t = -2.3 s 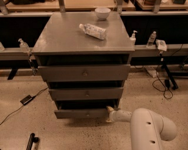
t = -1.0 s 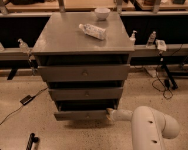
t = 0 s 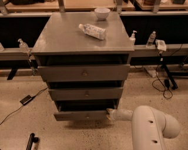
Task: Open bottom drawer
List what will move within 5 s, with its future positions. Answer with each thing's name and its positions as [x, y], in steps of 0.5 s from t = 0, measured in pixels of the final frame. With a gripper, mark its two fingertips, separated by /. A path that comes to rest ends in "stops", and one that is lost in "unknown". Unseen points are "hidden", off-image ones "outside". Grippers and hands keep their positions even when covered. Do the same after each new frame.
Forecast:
robot gripper: [107, 109]/[107, 115] [107, 109]/[107, 117] [107, 109]/[107, 123] [108, 106]/[110, 128] [108, 107]/[109, 124] [107, 109]/[108, 120] [107, 109]/[107, 116] [107, 108]/[107, 113] [107, 108]/[107, 110] [106, 106]/[107, 108] [105, 106]/[105, 108]

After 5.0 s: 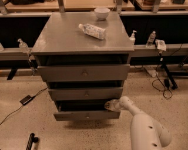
gray wooden drawer: [87, 108] [87, 108] [87, 108] [87, 109] [87, 110] [87, 111] [87, 112] [87, 112] stops
robot gripper: [105, 106]/[105, 108] [104, 107]/[104, 108] [103, 108]/[104, 109] [104, 108]/[105, 110] [105, 109]/[105, 111] [105, 110]/[105, 112] [105, 112]/[106, 113] [106, 113]/[106, 115] [108, 114]/[108, 116] [107, 114]/[107, 117] [104, 112]/[105, 115]

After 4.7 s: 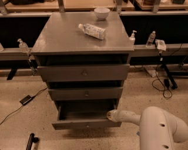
robot gripper: [107, 114]/[107, 117] [103, 111]/[103, 114] [99, 109]/[100, 110] [98, 110]/[98, 112] [97, 114]/[98, 115] [99, 116]/[100, 118] [102, 118]/[103, 120] [103, 120]/[104, 122] [103, 121]/[104, 122] [102, 119]/[102, 121] [98, 115]/[99, 116]

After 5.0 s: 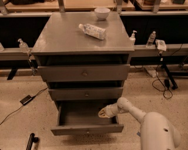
robot gripper: [98, 115]/[99, 116] [96, 116]/[97, 118] [97, 116]/[98, 118] [100, 119]/[100, 120] [102, 121]/[103, 123] stops

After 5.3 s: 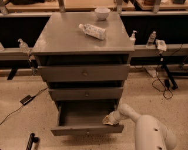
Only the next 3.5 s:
robot gripper: [103, 122]/[104, 123] [103, 119]/[104, 124] [103, 111]/[104, 125] [103, 116]/[104, 125] [103, 117]/[103, 122] [103, 116]/[104, 118] [106, 115]/[107, 117] [115, 116]/[115, 118]

